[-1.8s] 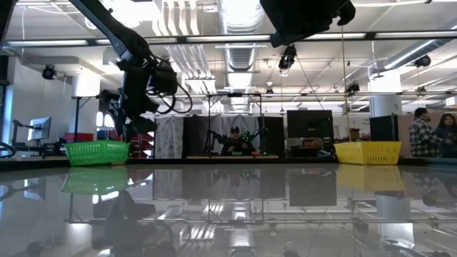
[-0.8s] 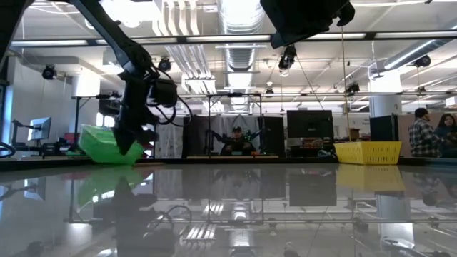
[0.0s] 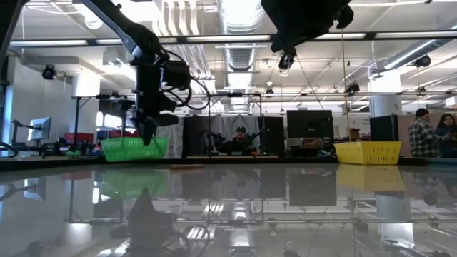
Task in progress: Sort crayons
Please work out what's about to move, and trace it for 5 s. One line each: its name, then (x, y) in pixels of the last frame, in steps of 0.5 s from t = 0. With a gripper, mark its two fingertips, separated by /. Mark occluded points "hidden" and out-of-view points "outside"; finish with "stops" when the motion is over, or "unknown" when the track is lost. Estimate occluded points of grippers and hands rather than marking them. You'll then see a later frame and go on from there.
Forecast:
green plastic basket: (134, 149) (121, 153) (116, 153) (110, 154) (104, 154) stops
orange-brown crayon: (186, 167) (213, 168) (239, 170) (265, 171) (291, 172) (313, 173) (322, 174) (327, 175) (339, 175) (350, 168) (355, 135)
robot's left gripper: (146, 144)/(146, 144) (135, 147)/(135, 147) (128, 143)/(129, 143) (117, 140)/(126, 143) (130, 133)/(141, 137) (171, 105)/(176, 100) (163, 97)/(155, 86) (161, 115)/(153, 108) (171, 132)/(164, 127) (172, 127)/(165, 121) (180, 113)/(172, 106)
robot's right gripper: (275, 50)/(282, 49) (276, 55)/(283, 53) (275, 54)/(283, 52) (275, 55)/(282, 54) (281, 63)/(289, 62) (333, 112)/(344, 112) (324, 153)/(337, 155) (313, 173)/(337, 176) (316, 177)/(329, 176) (338, 169)/(338, 169) (336, 111)/(336, 111)

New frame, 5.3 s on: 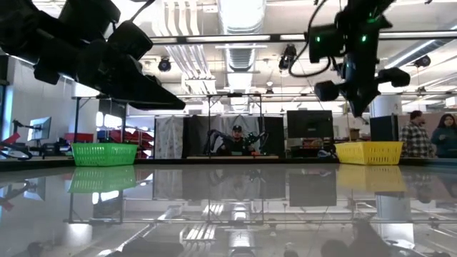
robot's left gripper: (184, 106)/(176, 101) (183, 112)/(176, 110) (183, 116)/(177, 116) (189, 94)/(185, 90) (163, 98)/(158, 91) (161, 93)/(151, 79) (203, 87)/(194, 72) (213, 76)/(205, 60) (214, 78)/(206, 64) (214, 82)/(207, 68) (214, 85)/(208, 71)
robot's right gripper: (357, 115)/(357, 115) (354, 125)/(357, 124) (342, 131)/(351, 129) (318, 116)/(327, 116) (349, 130)/(361, 131) outside outside outside outside outside outside

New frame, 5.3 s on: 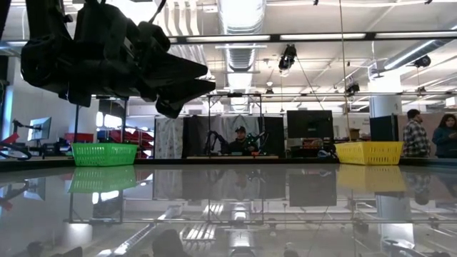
reddish-brown crayon: hidden hidden hidden (400, 195) (399, 157) (383, 108) (378, 114) (365, 128) (358, 136) hidden hidden
robot's left gripper: (214, 85)/(208, 72) (214, 87)/(207, 72) (201, 85)/(194, 68) (191, 83)/(184, 66) (190, 90)/(183, 73) (189, 114)/(187, 105) (188, 139)/(187, 134) (184, 130)/(185, 122) (172, 104)/(173, 95) (169, 85)/(172, 77) (157, 69)/(158, 63)
robot's right gripper: outside outside outside (372, 211)/(401, 211) (380, 182)/(381, 182) (366, 97)/(367, 97) (362, 114)/(362, 114) (362, 123)/(363, 123) (347, 126)/(350, 125) (334, 132)/(342, 129) (288, 90)/(290, 93)

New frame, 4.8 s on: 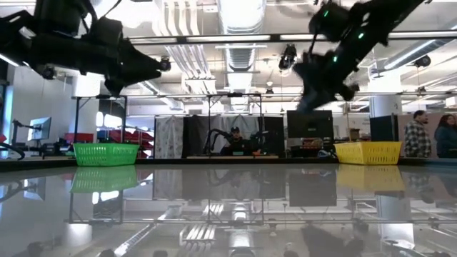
robot's left gripper: (162, 75)/(164, 68) (151, 60)/(151, 57) (158, 44)/(157, 42) (139, 45)/(137, 42) (125, 53)/(123, 51) (120, 51)/(119, 48) (120, 46)/(119, 44) (121, 50)/(120, 47) (122, 53)/(121, 51) (123, 61)/(122, 59) (125, 66)/(124, 64)
robot's right gripper: (300, 113)/(306, 114) (300, 97)/(300, 99) (313, 13)/(311, 18) (340, 11)/(338, 15) (345, 42)/(342, 45) (354, 38)/(352, 41) (360, 46)/(358, 49) (358, 66)/(356, 69) (358, 58)/(356, 61) (356, 67)/(354, 70) (356, 68)/(354, 71)

